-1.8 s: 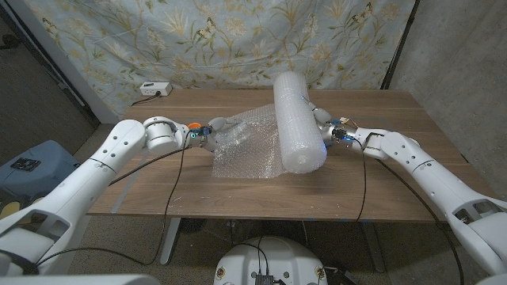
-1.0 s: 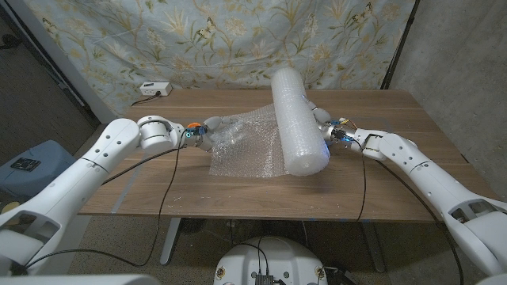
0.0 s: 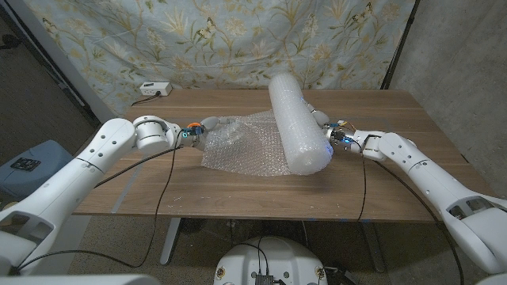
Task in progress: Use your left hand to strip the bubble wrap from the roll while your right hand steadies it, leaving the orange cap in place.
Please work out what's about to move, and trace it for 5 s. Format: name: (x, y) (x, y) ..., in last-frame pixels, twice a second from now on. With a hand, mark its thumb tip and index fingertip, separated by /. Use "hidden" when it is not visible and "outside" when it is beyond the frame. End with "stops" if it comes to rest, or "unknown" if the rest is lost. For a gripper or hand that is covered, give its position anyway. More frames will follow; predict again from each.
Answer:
left robot hand: (229, 121)/(236, 123) (225, 122)/(232, 124) (222, 122)/(229, 125) (219, 122)/(227, 125) (217, 122)/(226, 125) (215, 121)/(224, 125) (212, 120)/(221, 124) (208, 120)/(218, 124) (206, 120)/(215, 124) (203, 119)/(213, 122) (200, 117)/(210, 121)

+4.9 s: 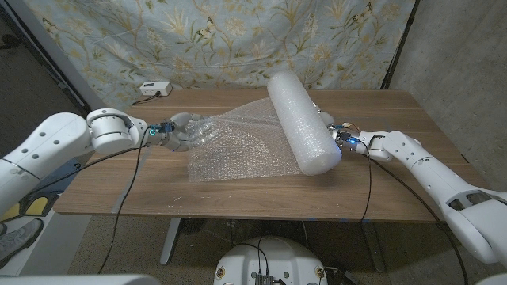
bubble wrap roll: (302, 123) (303, 122) (303, 120) (304, 119) (305, 119) stops
left robot hand: (201, 117)/(211, 121) (197, 116)/(206, 120) (193, 115)/(203, 119) (190, 114)/(200, 118) (187, 113)/(196, 118) (183, 112)/(193, 117) (180, 113)/(190, 118) (176, 113)/(186, 118) (172, 113)/(183, 118) (167, 113)/(178, 118) (161, 110)/(172, 114)

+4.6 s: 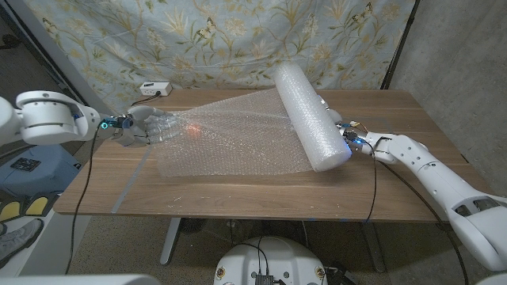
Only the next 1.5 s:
left robot hand: (166, 113)/(177, 118) (160, 109)/(171, 113) stops

